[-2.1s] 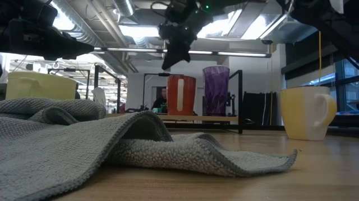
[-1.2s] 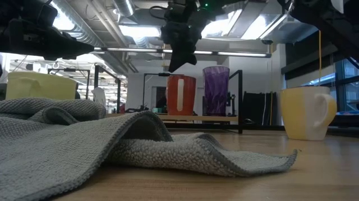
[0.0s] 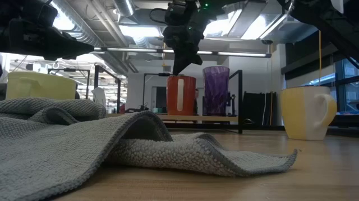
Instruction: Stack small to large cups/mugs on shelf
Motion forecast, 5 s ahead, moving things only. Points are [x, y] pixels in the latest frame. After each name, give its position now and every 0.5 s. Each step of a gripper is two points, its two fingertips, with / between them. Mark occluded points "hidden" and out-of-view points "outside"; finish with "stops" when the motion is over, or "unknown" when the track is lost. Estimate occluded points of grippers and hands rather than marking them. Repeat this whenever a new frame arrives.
robot's right gripper: [174, 74]/[174, 74] [175, 75]/[175, 75] [175, 76]/[176, 76] [177, 76]/[177, 76] [165, 69]/[165, 69] [158, 66]/[158, 66] [159, 75]/[159, 75] [162, 78]/[162, 78] [167, 81]/[167, 81] [169, 81]/[169, 81] [163, 78]/[163, 78]

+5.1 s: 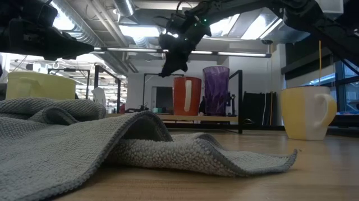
yellow and white mug: [307, 113] [307, 113] [307, 113] [307, 113] [307, 113] [307, 113] [307, 113] [307, 113] [307, 113] [306, 112] [286, 98]
robot's right gripper: [161, 76]/[161, 76] [166, 45]/[167, 47] [211, 42]/[213, 44] [242, 6]/[242, 11] [316, 47]/[322, 51] [313, 78]/[318, 80] [303, 91]/[304, 92] [299, 97]/[298, 97] [298, 103]/[297, 103] [297, 103]/[297, 103] [280, 90]/[280, 90]

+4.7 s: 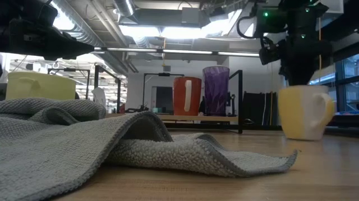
yellow and white mug: [305, 112] [271, 96] [227, 94] [182, 93] [170, 99] [164, 107] [156, 108] stops
robot's left gripper: [93, 49]/[92, 49] [93, 49]/[92, 49] [93, 49]/[92, 49] [93, 49]/[92, 49] [93, 49]/[92, 49] [93, 50]/[92, 49] [93, 50]/[92, 49] [93, 49]/[92, 49] [94, 31]/[92, 28] outside [92, 6]/[91, 3]
robot's right gripper: [295, 101]/[295, 101] [270, 89]/[269, 89] [222, 84]/[222, 84] [171, 77]/[171, 77] [169, 87]/[169, 87] [164, 89]/[165, 90] [158, 91]/[159, 92] [157, 82]/[158, 83] outside outside outside

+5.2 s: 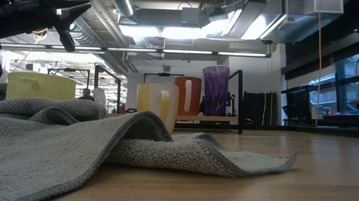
robot's left gripper: [92, 5]/[91, 2] [92, 6]/[91, 3] [94, 11]/[93, 8] outside [103, 13]/[103, 12] [130, 2]/outside [115, 50]/[118, 47] [134, 45]/[136, 43] [157, 58]/[159, 55] [161, 50]/[163, 48] [134, 50]/[136, 49]
robot's right gripper: outside outside [280, 5]/[277, 9] [284, 46]/[281, 49] [283, 52]/[280, 53] stops

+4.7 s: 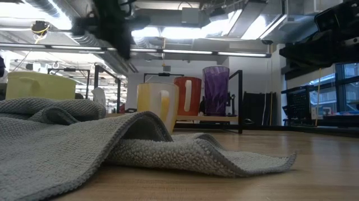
yellow and white mug: [158, 108] [158, 108] [158, 108] [158, 108] [158, 108] [158, 108] [158, 108] [155, 108] [157, 104] [159, 100] [128, 84]
robot's left gripper: [127, 60]/[130, 60] [106, 64]/[106, 64] [118, 73]/[121, 73] [137, 67]/[138, 67] [135, 73]/[146, 71] [129, 77]/[140, 75] [130, 89]/[142, 87] [126, 96]/[138, 95] [133, 97]/[139, 96] [136, 92]/[137, 92] [108, 74]/[108, 74]

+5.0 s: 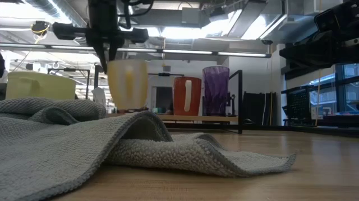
yellow and white mug: [128, 84] [141, 75] [146, 82] [152, 94] [152, 96] [151, 98] stops
robot's left gripper: [108, 74]/[108, 74] [124, 67]/[124, 67] [131, 73]/[131, 73] [137, 85]/[137, 85] [137, 88]/[138, 88] [137, 88]/[141, 88] [142, 80]/[147, 79] [124, 64]/[129, 64] [108, 49]/[116, 50] [82, 49]/[92, 50] [83, 50]/[93, 51]

